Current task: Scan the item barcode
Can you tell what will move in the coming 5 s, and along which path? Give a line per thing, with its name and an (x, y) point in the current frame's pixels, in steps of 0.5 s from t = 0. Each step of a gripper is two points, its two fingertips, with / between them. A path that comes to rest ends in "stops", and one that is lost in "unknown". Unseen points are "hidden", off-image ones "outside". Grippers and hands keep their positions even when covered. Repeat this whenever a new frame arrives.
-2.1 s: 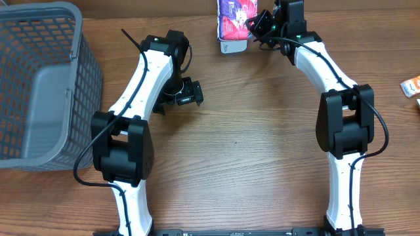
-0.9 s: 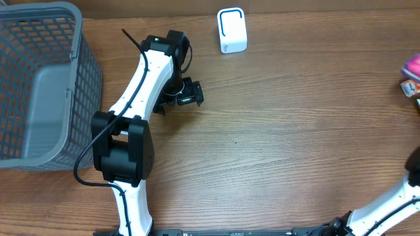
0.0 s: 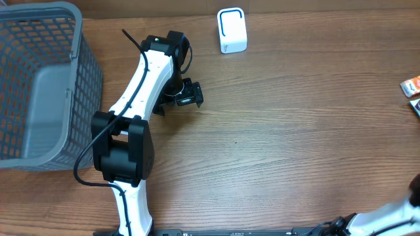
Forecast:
robot's left gripper: (166, 114)/(196, 107) (169, 106)/(199, 98) (171, 102)/(200, 94) stops
robot's right gripper: outside (418, 92)/outside (375, 94)/(399, 128) (382, 97)/(409, 131) (382, 99)/(412, 130) (378, 81)/(411, 108) (348, 108)/(390, 116) (332, 123)/(367, 127) (317, 130)/(349, 127) (323, 127)/(355, 125) (321, 126)/(352, 126)

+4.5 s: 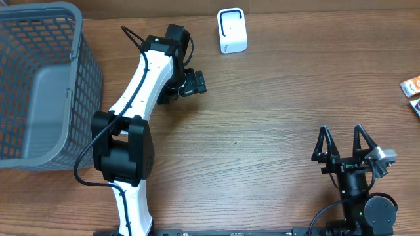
robot's left gripper: (171, 102)/(200, 94) (171, 102)/(200, 94) (171, 102)/(200, 94) (171, 102)/(200, 94) (171, 102)/(200, 94) (171, 102)/(200, 94) (166, 100)/(196, 93) (170, 88)/(199, 86) (163, 104)/(194, 108) (145, 124)/(178, 133) (141, 133)/(175, 142)
robot's right gripper: (323, 127)/(355, 125) (321, 126)/(352, 126) (313, 131)/(344, 133) (310, 133)/(344, 131) stops

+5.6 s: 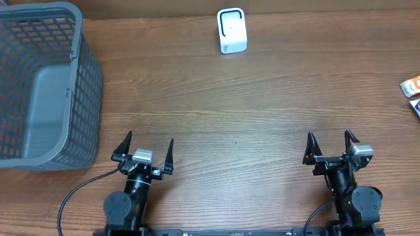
robot's left gripper: (133, 132)/(169, 139) (135, 135)/(170, 142) (132, 136)/(167, 141) (132, 136)/(166, 141) (132, 137)/(166, 141) (125, 138)/(160, 139) (119, 140)/(154, 138) (115, 141)/(150, 137) stops

